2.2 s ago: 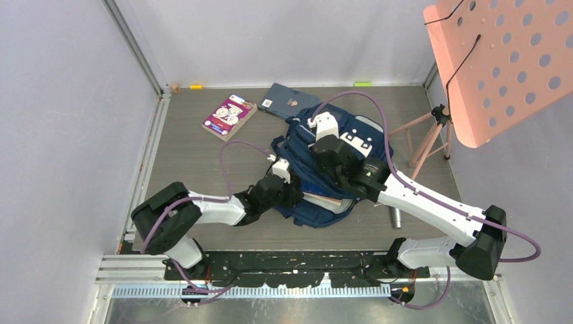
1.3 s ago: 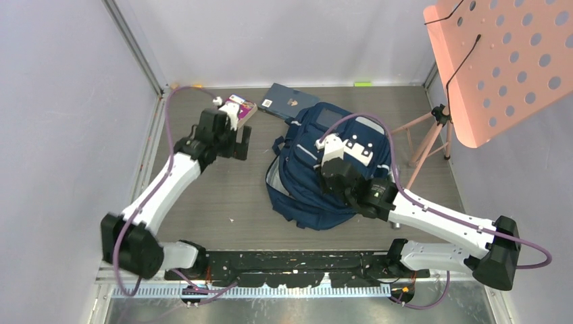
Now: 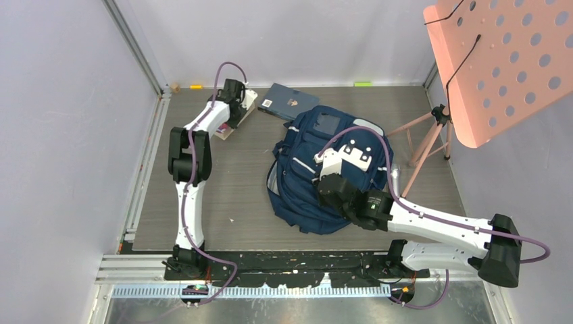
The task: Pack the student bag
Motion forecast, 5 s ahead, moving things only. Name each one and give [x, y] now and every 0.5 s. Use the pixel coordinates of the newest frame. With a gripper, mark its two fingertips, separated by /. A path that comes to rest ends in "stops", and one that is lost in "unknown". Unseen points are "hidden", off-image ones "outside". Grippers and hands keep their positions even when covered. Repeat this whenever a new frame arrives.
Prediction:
purple paperback book: [232, 115] [227, 129] [238, 146] [257, 171] [270, 193] [269, 195] [269, 195] [271, 193] [282, 179] [289, 165] [270, 172]
robot's left gripper: [231, 125]/[233, 127] [230, 132]/[230, 132] [231, 139]/[231, 139] [253, 153]/[254, 153] [275, 200]/[276, 200] [279, 200]/[279, 200] [279, 200]/[279, 200] [278, 200]/[279, 200] [257, 184]/[274, 188] [265, 163]/[276, 172] [279, 168]/[280, 170]
robot's right gripper: [316, 187]/[316, 187] [315, 187]/[315, 187] [304, 187]/[325, 180] [309, 181]/[332, 178] [307, 184]/[328, 186] [281, 182]/[300, 186] [273, 187]/[288, 191] [275, 188]/[279, 189] [287, 170]/[292, 170] [303, 161]/[306, 160] [295, 169]/[297, 166]

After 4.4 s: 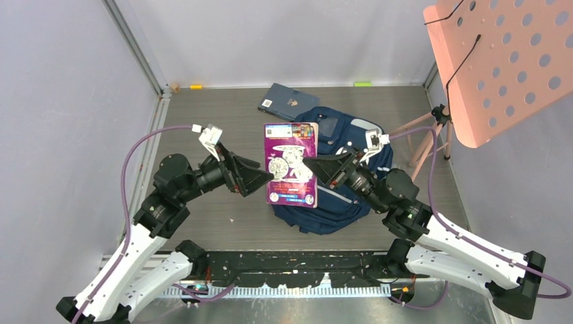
purple paperback book: [291, 165] [272, 172] [246, 177] [231, 180] [222, 183] [230, 186] [247, 201] [274, 216] [297, 213] [296, 207] [295, 207]
robot's left gripper: [261, 164]/[274, 173] [280, 167]/[281, 169] [243, 169]/[247, 169] [218, 171]/[223, 170] [217, 176]/[222, 176] [227, 177]/[232, 177] [246, 189]/[249, 190] [277, 212]/[279, 212] [297, 200]/[300, 200] [281, 193]/[295, 195] [263, 209]/[278, 212]
robot's right gripper: [304, 159]/[307, 158] [295, 169]/[297, 166] [303, 174]/[323, 165] [295, 202]/[313, 187] [297, 194]/[312, 182] [306, 184]/[306, 184] [316, 152]/[316, 152] [307, 157]/[307, 157] stops

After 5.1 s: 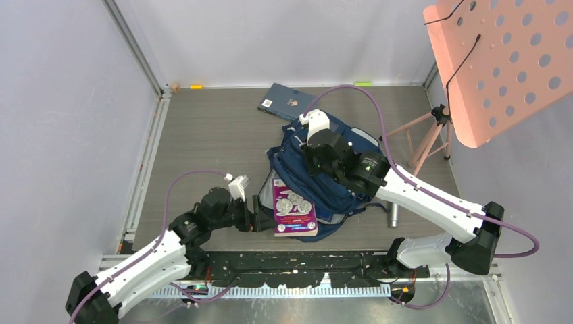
navy backpack: [323, 175] [323, 175] [323, 175] [323, 175] [324, 174] [324, 174] [320, 182] [316, 191] stops
purple paperback book: [295, 207] [295, 207] [302, 199] [315, 184] hidden hidden hidden hidden hidden hidden hidden
robot's left gripper: [264, 222]/[277, 223] [274, 233]/[282, 232] [282, 230]/[283, 229] [300, 205]/[302, 205] [306, 198]/[310, 198] [260, 186]/[281, 190] [243, 168]/[263, 165] [250, 150]/[267, 144] [257, 135]/[272, 127] [261, 132]/[276, 124] [264, 130]/[277, 122]
robot's right gripper: [305, 157]/[305, 157] [305, 157]/[305, 157] [306, 157]/[306, 157] [305, 157]/[306, 157] [306, 156]/[307, 156] [310, 156]/[311, 156] [299, 186]/[300, 186] [267, 186]/[288, 172] [290, 110]/[312, 106] [301, 101]/[320, 102] [302, 95]/[318, 99]

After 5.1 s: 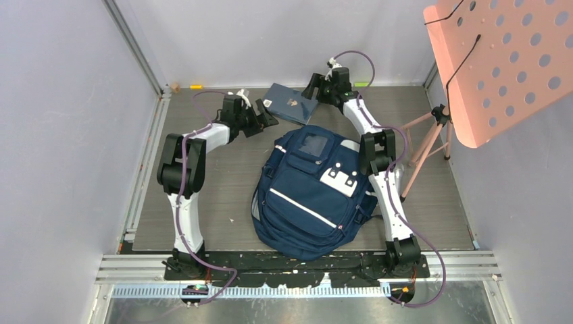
dark blue plastic-wrapped book: [289, 104] [263, 110] [247, 115] [242, 117] [240, 131] [237, 156] [232, 171] [232, 172] [232, 172] [232, 167] [243, 168]
robot's left gripper: [264, 130]/[278, 122] [252, 140]/[266, 131] [219, 148]/[233, 137] [213, 128]/[226, 119] [224, 135]/[231, 131] [228, 183]/[237, 174] [214, 189]/[230, 176] [209, 191]/[227, 179] [210, 184]/[227, 172] [214, 173]/[223, 166] [230, 185]/[238, 179]
robot's right gripper: [299, 94]/[314, 98] [280, 109]/[290, 110] [248, 139]/[258, 138] [256, 123]/[268, 127] [249, 127]/[258, 130] [250, 161]/[259, 161] [247, 176]/[260, 174] [243, 171]/[258, 171] [239, 170]/[254, 171] [242, 166]/[250, 168] [243, 154]/[250, 155]

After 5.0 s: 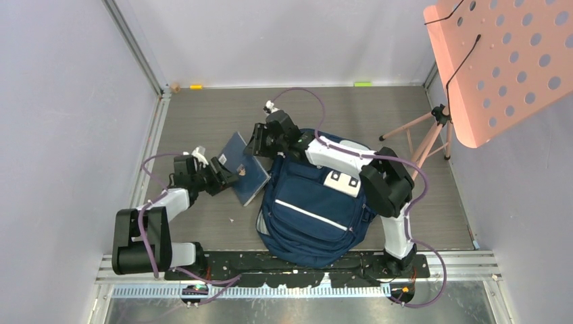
dark blue plastic-wrapped book: [244, 168] [256, 165] [265, 164] [266, 164] [267, 163] [266, 158] [263, 141] [255, 146] [245, 165] [239, 170] [234, 174]
robot's left gripper: [232, 186]/[240, 179] [252, 188]/[259, 184] [253, 186]/[261, 182] [253, 185]/[261, 182] [250, 188]/[261, 183] [237, 157]/[252, 156] [244, 148]/[252, 147] [246, 146]/[246, 147] [235, 164]/[238, 163] [219, 169]/[221, 167] [220, 173]/[223, 171]
robot's right gripper: [242, 154]/[249, 155] [239, 189]/[247, 188] [257, 176]/[275, 172] [268, 157]/[284, 155] [265, 155]/[268, 155] [278, 147]/[282, 147] [277, 138]/[279, 137] [275, 138]/[278, 136] [292, 186]/[305, 174] [285, 230]/[299, 212] [292, 224]/[300, 214]

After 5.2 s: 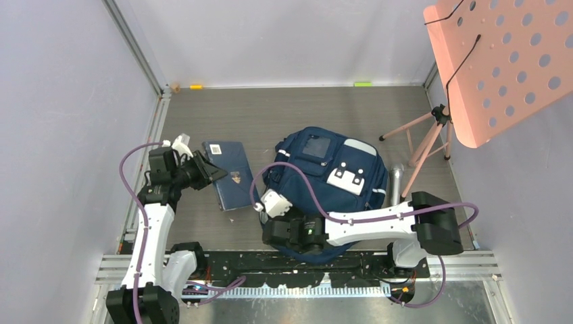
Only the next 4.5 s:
navy backpack: [324, 192] [327, 184] [327, 181] [325, 180] [324, 178] [323, 178] [323, 178] [323, 178] [305, 176] [281, 174]
dark blue plastic-wrapped book: [231, 175] [246, 173] [265, 176] [285, 179] [304, 183] [309, 185] [309, 188] [309, 189] [293, 188] [273, 188]
bright blue book: hidden [316, 200] [315, 199] [313, 199] [311, 199] [311, 199] [311, 199] [311, 199] [297, 197] [278, 194]
robot's left gripper: [223, 175]/[225, 173] [234, 171]/[237, 169] [264, 194]/[266, 193] [280, 186]/[282, 184] [310, 175]/[313, 174] [275, 177]/[296, 177] [241, 184]/[264, 182] [262, 188]/[268, 188] [251, 183]/[251, 183] [238, 196]/[238, 196]
robot's right gripper: [297, 212]/[297, 211] [317, 154]/[318, 154] [308, 149]/[309, 149] [305, 147]/[305, 147] [306, 145]/[306, 145] [305, 145]/[305, 145] [301, 149]/[301, 149] [298, 152]/[298, 152] [276, 160]/[276, 160] [242, 144]/[242, 144]

